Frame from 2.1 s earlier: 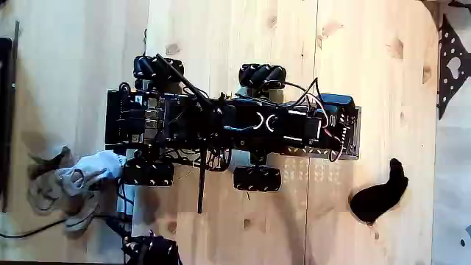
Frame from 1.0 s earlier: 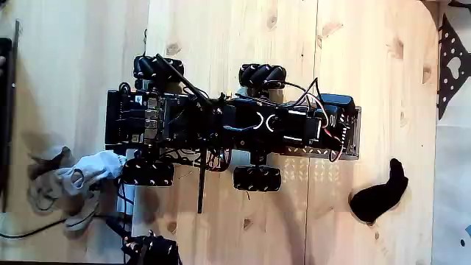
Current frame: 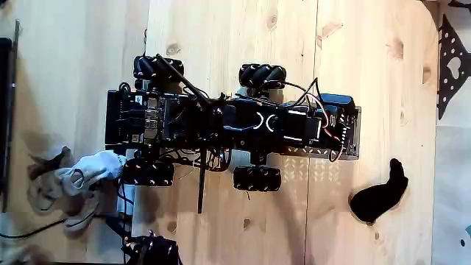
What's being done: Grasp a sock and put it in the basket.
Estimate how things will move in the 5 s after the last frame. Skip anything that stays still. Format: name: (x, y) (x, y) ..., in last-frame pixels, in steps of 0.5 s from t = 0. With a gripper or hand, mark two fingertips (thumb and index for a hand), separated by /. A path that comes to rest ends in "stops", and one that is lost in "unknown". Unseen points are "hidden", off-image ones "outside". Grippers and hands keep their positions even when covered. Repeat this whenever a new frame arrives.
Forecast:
white sock with lettering: (92, 170) (86, 193) (80, 216) (159, 241) (322, 231) stops
human hand: outside outside outside outside outside (146, 264)/(189, 259) (140, 264)/(179, 260) (135, 264)/(170, 261) (129, 264)/(154, 263) outside outside
gripper: (339, 140)/(339, 140) (339, 140)/(339, 140) (339, 140)/(339, 140) (339, 140)/(339, 140) (339, 140)/(339, 140) (339, 140)/(339, 140) (340, 131)/(340, 131) (404, 113)/(404, 113) (441, 113)/(441, 114) outside outside

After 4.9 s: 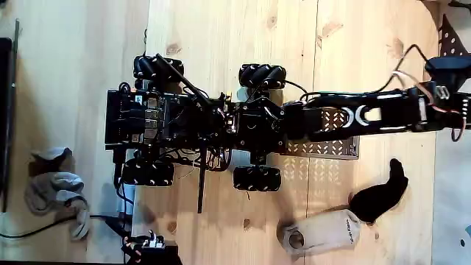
black sock: (380, 196) (380, 196) (380, 196) (379, 194) (379, 189) (378, 185) (371, 176) (363, 167) (344, 158) (334, 154) (333, 154)
human hand: outside outside outside outside outside outside outside outside (114, 264)/(140, 261) (121, 264)/(151, 264) (122, 264)/(155, 253)
gripper: outside (453, 142)/outside (423, 181)/(448, 191) (401, 194)/(423, 204) (374, 192)/(395, 199) (383, 183)/(384, 183) (413, 152)/(414, 153) (421, 153)/(422, 153) (355, 142)/(356, 142) (334, 137)/(346, 134) (352, 127)/(392, 117)

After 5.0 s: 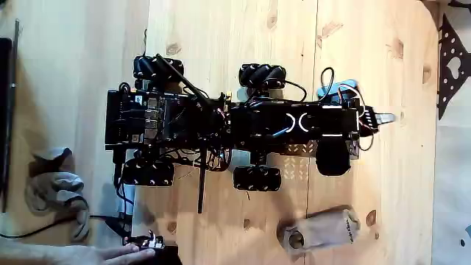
human hand: (122, 264)/(155, 253) (129, 264)/(160, 255) (133, 262)/(163, 250) (127, 257)/(151, 246) (119, 258)/(142, 241) outside outside outside outside outside (89, 207)/(96, 185)
gripper: (352, 127)/(392, 117) (379, 142)/(417, 140) (373, 135)/(405, 141) (345, 138)/(374, 147) (342, 130)/(372, 137) stops

